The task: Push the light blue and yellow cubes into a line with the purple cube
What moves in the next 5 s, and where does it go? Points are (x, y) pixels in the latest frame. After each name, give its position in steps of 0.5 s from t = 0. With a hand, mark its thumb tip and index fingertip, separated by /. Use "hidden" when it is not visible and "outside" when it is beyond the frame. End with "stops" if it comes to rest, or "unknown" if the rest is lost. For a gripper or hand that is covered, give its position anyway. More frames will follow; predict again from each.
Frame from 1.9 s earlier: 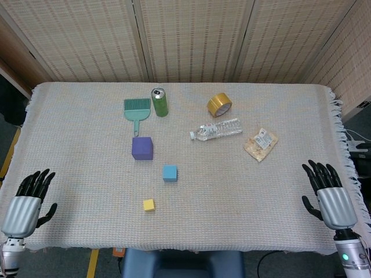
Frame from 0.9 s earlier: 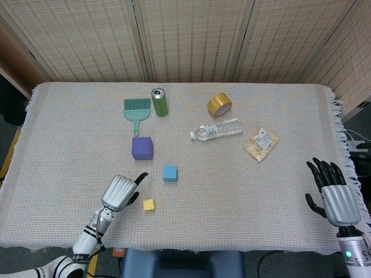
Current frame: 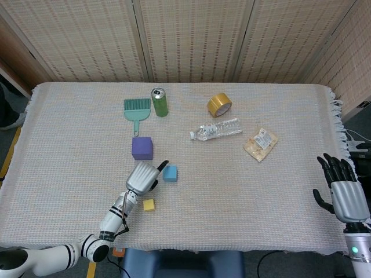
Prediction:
light blue cube: (170, 173) (170, 174) (165, 173) (150, 170) (139, 170) (146, 172) (142, 170) (140, 171) stops
left robot hand: (157, 181)/(168, 161) (162, 181)/(172, 163) (158, 178)/(165, 163) (142, 174)/(147, 161) (132, 174)/(137, 162) (139, 175)/(143, 163) (136, 175)/(142, 160) (133, 182)/(140, 167) (131, 202)/(142, 183) (129, 200)/(140, 184) (128, 196)/(140, 179)
right robot hand: (314, 189)/(318, 157) (318, 189)/(323, 156) (318, 190)/(322, 157) (317, 191)/(321, 158) (315, 191)/(318, 158) (314, 191)/(317, 159) (314, 192)/(316, 159) (313, 193)/(315, 160) (311, 194)/(312, 162) stops

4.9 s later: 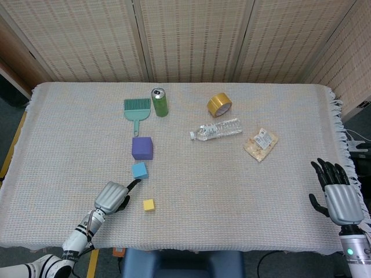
light blue cube: (140, 171) (139, 170) (139, 166) stops
yellow cube: (149, 205) (149, 205) (149, 205) (149, 205) (149, 205) (149, 205) (149, 205) (149, 205) (149, 205) (148, 205) (142, 196)
left robot hand: (129, 196)/(141, 180) (128, 193)/(139, 177) (127, 188)/(137, 173) (128, 185)/(137, 171) (128, 186)/(139, 171) (129, 200)/(139, 182) (138, 214)/(146, 193) (143, 213)/(150, 192) (147, 213)/(154, 194) (148, 211)/(152, 198) (142, 202)/(145, 189)

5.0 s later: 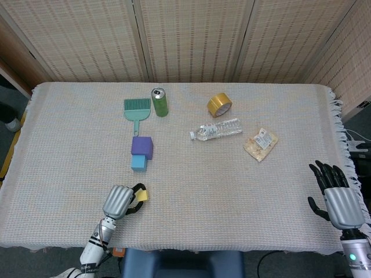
yellow cube: (142, 196) (143, 186) (142, 181) (140, 179) (140, 179) (140, 179) (140, 179) (140, 179) (140, 179) (139, 177) (139, 175)
left robot hand: (142, 202)/(145, 189) (142, 192)/(146, 180) (141, 187)/(145, 175) (140, 185)/(144, 173) (139, 186)/(143, 173) (139, 187)/(143, 174) (139, 197)/(144, 184) (139, 202)/(148, 188) (134, 198)/(142, 185) (132, 197)/(140, 183) (131, 194)/(139, 181)

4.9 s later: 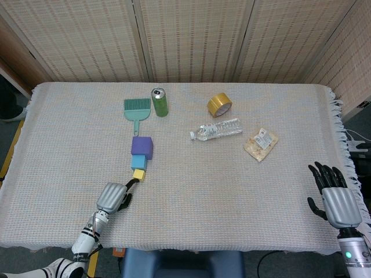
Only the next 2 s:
left robot hand: (130, 194)/(139, 181) (132, 192)/(139, 180) (133, 192)/(140, 180) (133, 193)/(140, 182) (116, 199)/(124, 184)

